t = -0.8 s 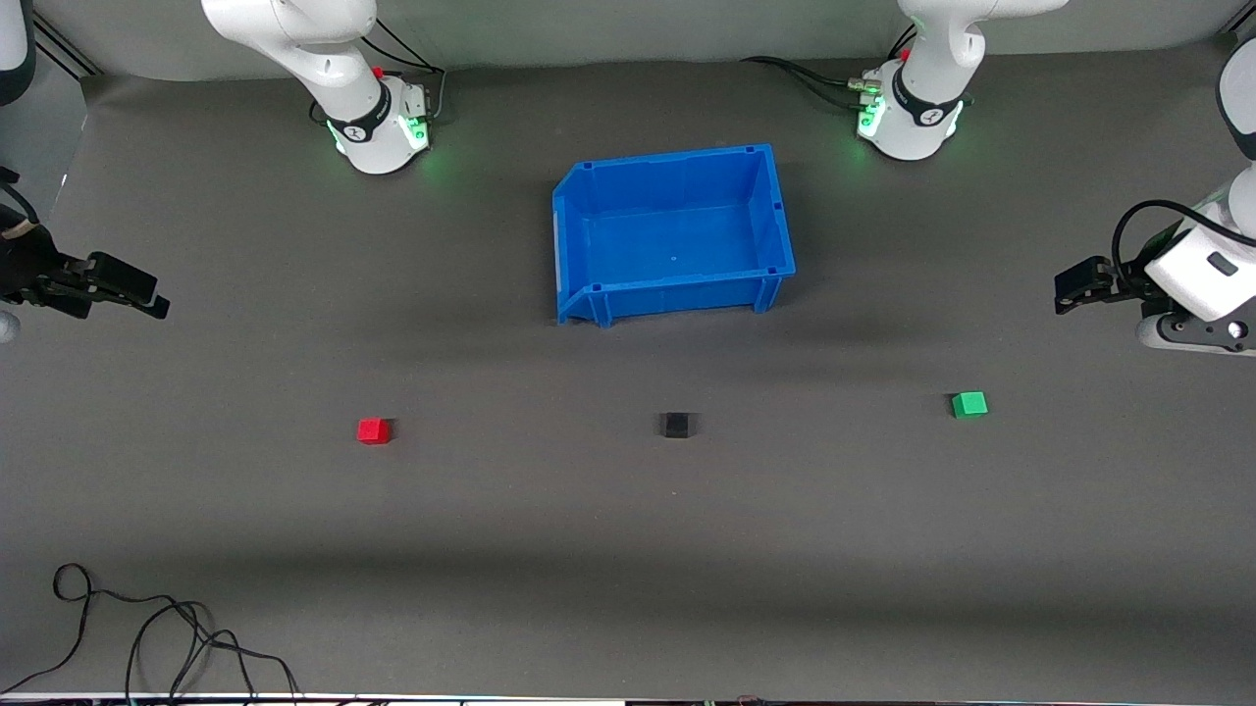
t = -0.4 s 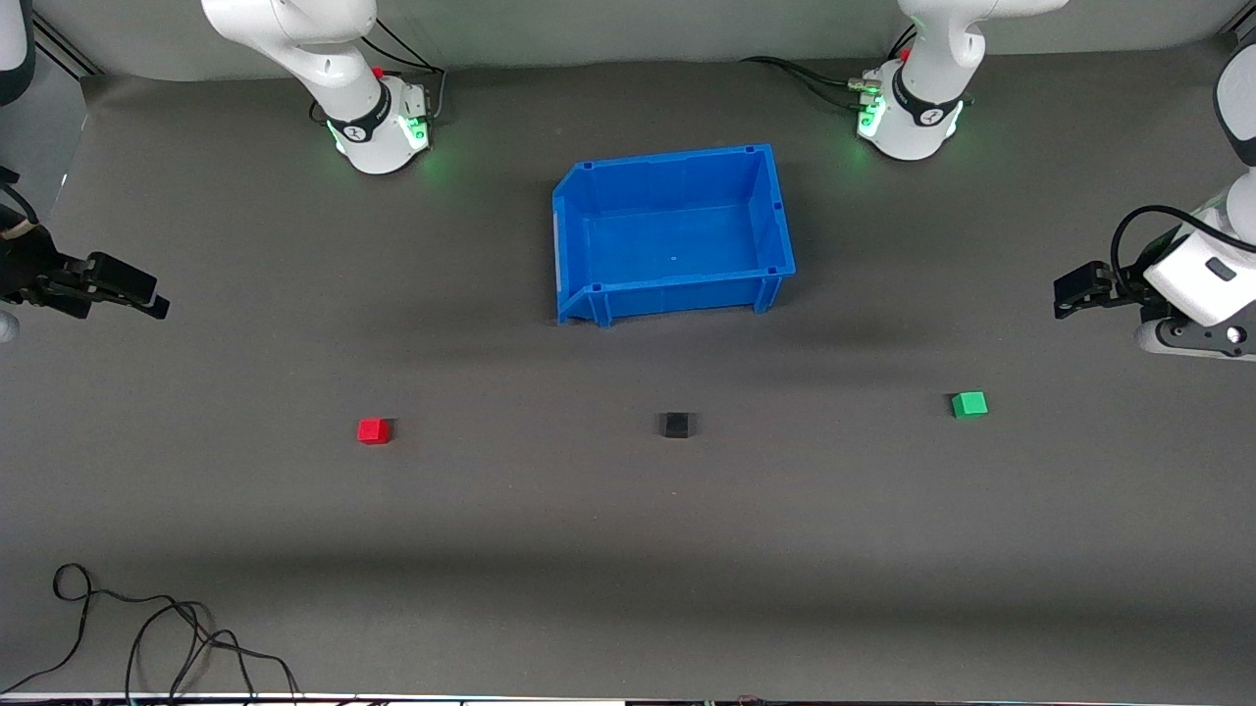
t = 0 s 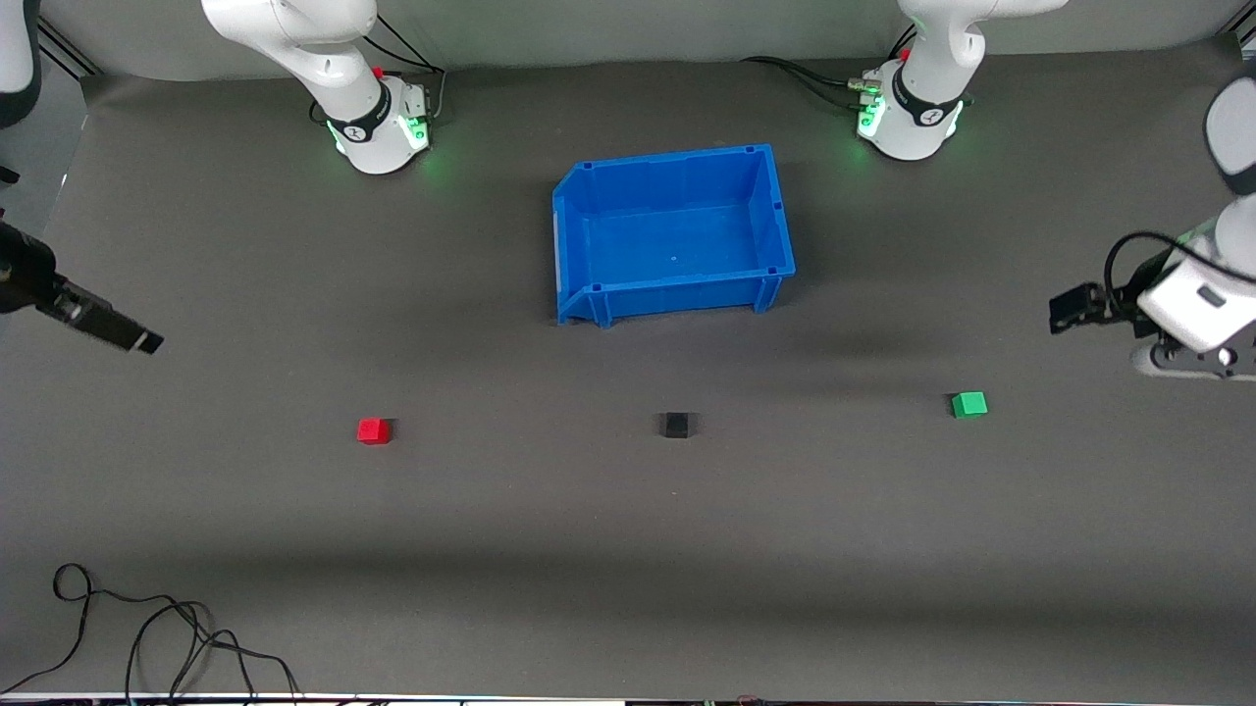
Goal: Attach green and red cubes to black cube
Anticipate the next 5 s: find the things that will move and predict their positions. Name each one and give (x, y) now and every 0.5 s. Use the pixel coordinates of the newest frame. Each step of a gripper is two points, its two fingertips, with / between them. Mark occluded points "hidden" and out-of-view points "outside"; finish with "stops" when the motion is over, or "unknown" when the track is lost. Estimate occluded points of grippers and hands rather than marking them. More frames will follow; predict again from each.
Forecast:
red cube: (373, 431) (373, 431) (373, 431) (373, 431) (373, 431) (374, 437) (379, 442) (398, 446) (426, 451) (529, 450) (619, 448)
green cube: (970, 404) (970, 404) (970, 404) (970, 404) (970, 404) (970, 404) (966, 409) (949, 435) (920, 461) (823, 451) (738, 442)
robot's left gripper: (1056, 325)/(1133, 328) (1026, 389)/(1086, 370) (1006, 411)/(1034, 367) (999, 428)/(999, 378) (998, 436)/(993, 388) (982, 430)/(979, 384) (974, 425)/(972, 388) (975, 428)/(974, 408) (927, 471)/(923, 448) (803, 455)/(800, 434) (747, 452)/(744, 432)
robot's right gripper: (102, 312)/(156, 343) (181, 325)/(192, 390) (274, 390)/(275, 451) (350, 410)/(346, 463) (364, 417)/(360, 466) (368, 431)/(367, 453) (369, 432)/(367, 453) (367, 434)/(366, 456) (419, 441)/(418, 464) (535, 443)/(531, 466) (612, 438)/(608, 460)

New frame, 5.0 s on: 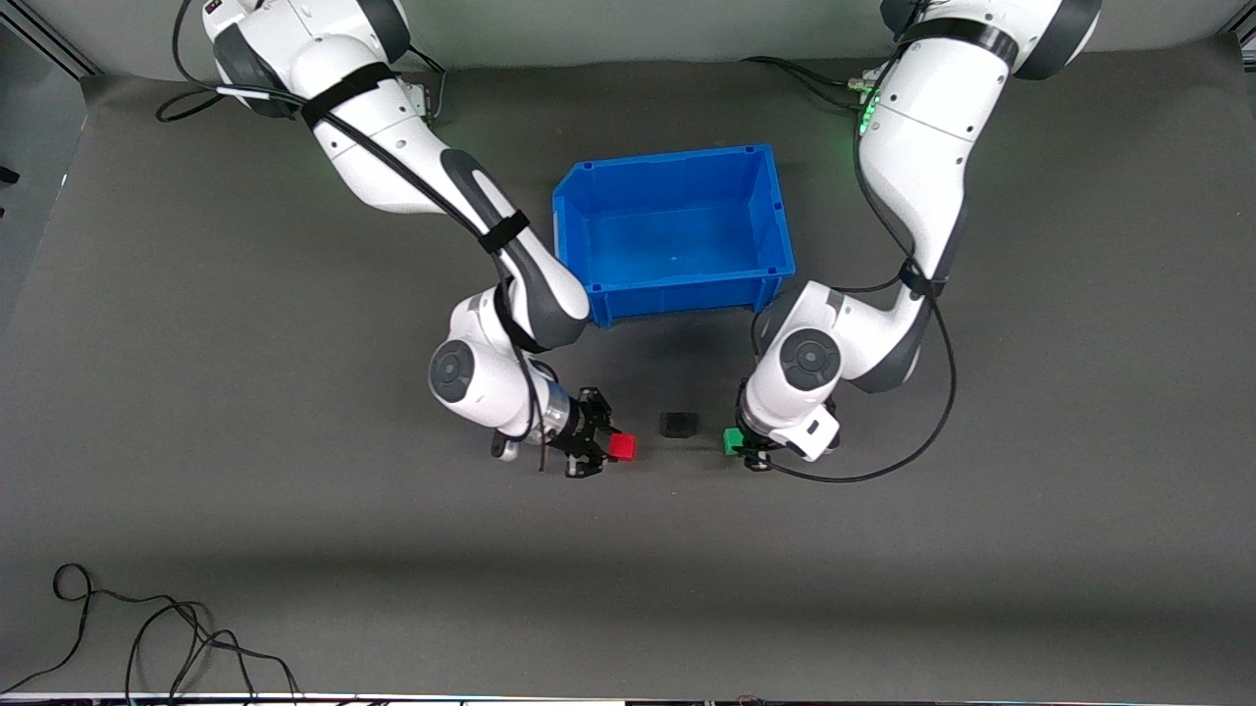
red cube: (622, 447) (644, 431) (648, 427) (654, 422) stops
green cube: (736, 441) (708, 429) stops
robot's left gripper: (745, 452)/(741, 432) (716, 441)/(714, 422) (711, 440)/(709, 420) (708, 439)/(705, 417) (717, 461)/(712, 409) (828, 458)/(841, 401) (950, 426)/(994, 385) (1031, 370)/(1096, 361) (1059, 363)/(1133, 360) stops
robot's right gripper: (614, 437)/(611, 459) (637, 422)/(635, 444) (641, 419)/(640, 440) (646, 410)/(646, 434) (641, 413)/(639, 465) (572, 400)/(580, 459) (402, 353)/(437, 407) (232, 332)/(291, 366) (86, 325)/(160, 333) (61, 326)/(139, 326) (70, 321)/(147, 321)

